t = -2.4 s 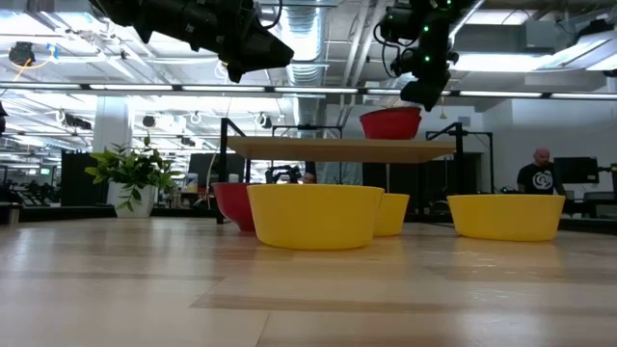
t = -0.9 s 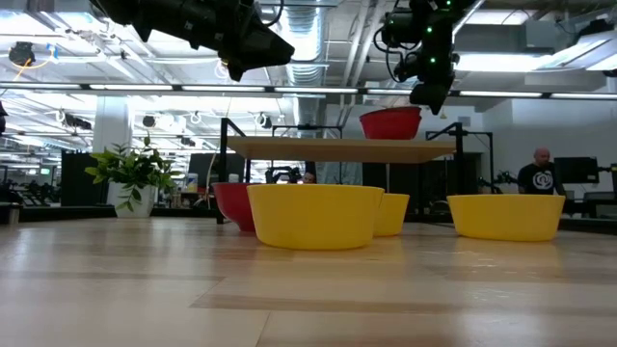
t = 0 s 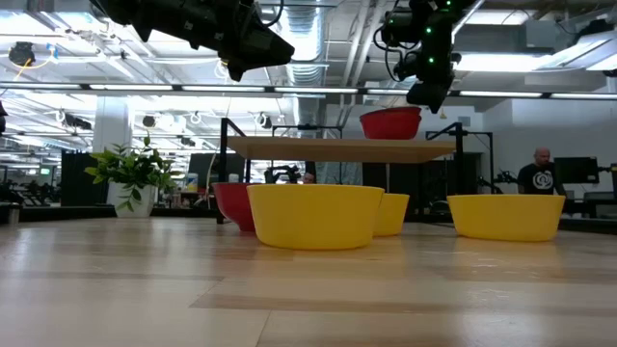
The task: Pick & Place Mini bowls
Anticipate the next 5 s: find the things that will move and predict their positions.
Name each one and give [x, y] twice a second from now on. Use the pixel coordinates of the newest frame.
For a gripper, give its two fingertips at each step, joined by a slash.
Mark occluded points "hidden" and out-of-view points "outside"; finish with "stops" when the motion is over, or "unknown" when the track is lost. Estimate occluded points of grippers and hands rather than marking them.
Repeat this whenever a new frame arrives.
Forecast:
robot's left gripper: [292, 59]/[293, 53] [292, 59]/[293, 53] [292, 59]/[293, 52] [292, 59]/[293, 52] [292, 59]/[293, 53] [241, 101]/[238, 97] [216, 137]/[205, 137] [224, 166]/[211, 172] [225, 181]/[212, 188] [226, 186]/[211, 193] [229, 193]/[216, 200]
robot's right gripper: [435, 113]/[438, 109] [447, 99]/[450, 96] [444, 110]/[447, 107] [437, 122]/[440, 119] [440, 106]/[443, 103] [416, 77]/[419, 77] [402, 76]/[404, 76] [405, 77]/[407, 77] [410, 81]/[412, 81] stops

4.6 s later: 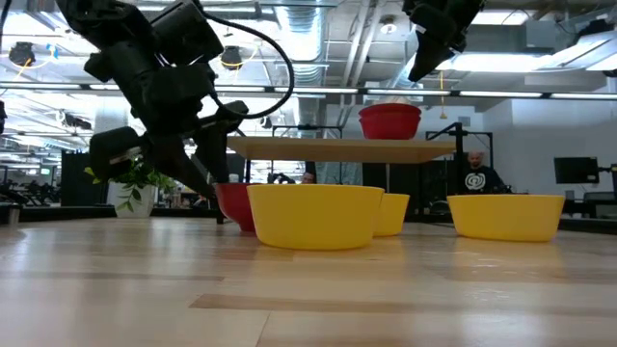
red bowl: [255, 206] [255, 206] [256, 204] [261, 137] [279, 91] [310, 72] [355, 80] [354, 83] [353, 86] stops
robot's left gripper: [226, 189]/[211, 197] [228, 193]/[218, 199] [224, 196]/[223, 196] [236, 127]/[235, 128] [248, 88]/[247, 88] [303, 58]/[303, 59] [344, 71]/[343, 71] [343, 74]/[343, 74] stops
robot's right gripper: [411, 81]/[412, 81] [411, 81]/[413, 82] [411, 81]/[413, 82] [399, 72]/[401, 74] [365, 17]/[367, 23] [390, 28]/[390, 28] [405, 38]/[407, 43] [374, 60]/[379, 70] [367, 84]/[372, 92] stops

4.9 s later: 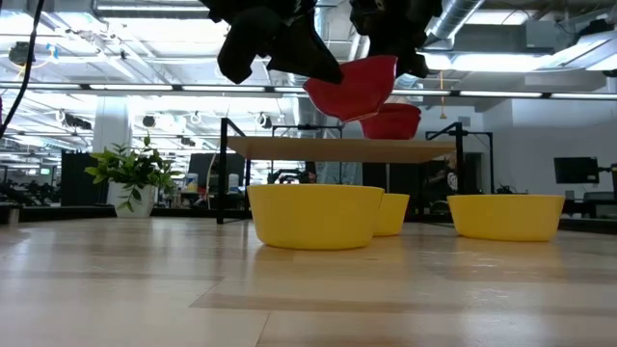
red bowl: [352, 89] [352, 90] [350, 90] [348, 93] [346, 94] [346, 95] [344, 102] [344, 103] [344, 104] [342, 103] [348, 95]
robot's right gripper: [366, 87]/[370, 92] [366, 88]/[369, 93] [365, 86]/[371, 96] [365, 87]/[371, 96] [365, 88]/[370, 95] [366, 88]/[370, 94] [365, 114]/[365, 115] [367, 106]/[367, 106] [366, 105]/[367, 106] [366, 104]/[369, 108] [361, 104]/[362, 105]

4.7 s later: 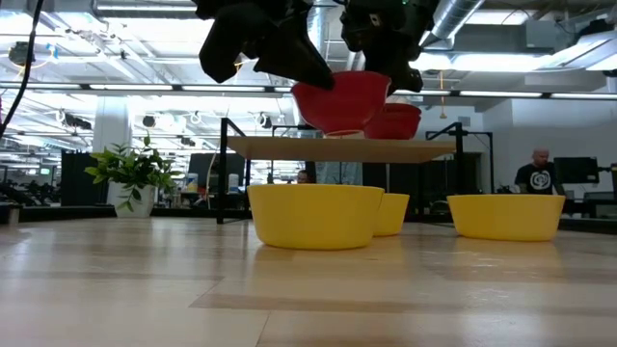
red bowl: [341, 103] [353, 90] [364, 77] [379, 14] [393, 45] [391, 87] [392, 97] [392, 107] [392, 111] [391, 115] [390, 119]
robot's left gripper: [332, 82]/[332, 82] [333, 81]/[332, 82] [318, 19]/[317, 21] [261, 7]/[262, 0] [255, 15]/[257, 5] [254, 9]/outside [256, 15]/[258, 6] stops
robot's right gripper: [365, 105]/[367, 109] [366, 107]/[366, 107] [376, 104]/[376, 104] [385, 30]/[385, 30] [407, 52]/[407, 52] [404, 92]/[404, 92] [404, 109]/[404, 109] [407, 110]/[407, 111] [406, 111]/[408, 112] [404, 110]/[405, 111] [401, 108]/[404, 111]

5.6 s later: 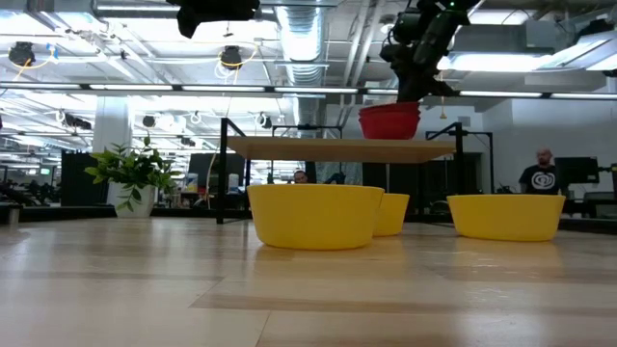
robot's left gripper: [256, 15]/[258, 6] [256, 15]/[258, 6] [256, 15]/[258, 6] [256, 15]/[258, 6] [256, 15]/[258, 6] [256, 15]/[258, 6] [256, 15]/[258, 6] [241, 38]/[238, 29] [249, 127]/[236, 124] [266, 144]/[248, 148] [286, 163]/[270, 169]
robot's right gripper: [398, 109]/[401, 111] [393, 108]/[394, 108] [400, 107]/[400, 107] [407, 110]/[407, 110] [411, 116]/[411, 116] [415, 117]/[415, 117] [417, 108]/[417, 108] [406, 42]/[406, 42] outside outside outside

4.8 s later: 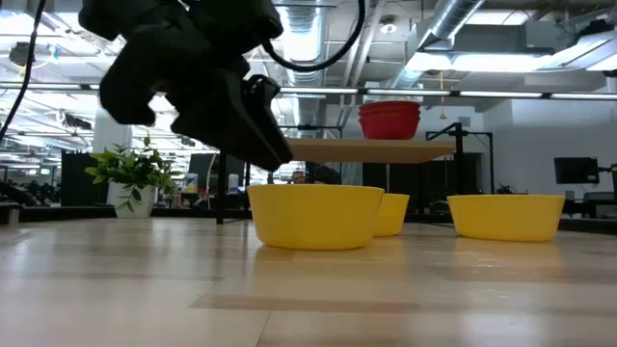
yellow bowl: [315, 216] [315, 216] [310, 214] [301, 212] [301, 216] [292, 150] [283, 92] [273, 81] [275, 113] [275, 128] [274, 130]
robot's left gripper: [288, 162]/[273, 168] [281, 162]/[262, 167] [269, 179]/[246, 184] [263, 211]/[241, 221] [258, 199]/[251, 202] [253, 192]/[253, 192] [281, 47]/[281, 47] [277, 63]/[277, 63] [280, 99]/[280, 99] [276, 119]/[276, 119] [277, 119]/[277, 119]
robot's right gripper: outside [481, 3]/[481, 3] [477, 19]/[477, 19] [476, 16]/[476, 16] [476, 16]/[476, 16] [475, 14]/[475, 14] outside outside [436, 26]/[436, 26] [430, 35]/[430, 35] [430, 34]/[430, 34]

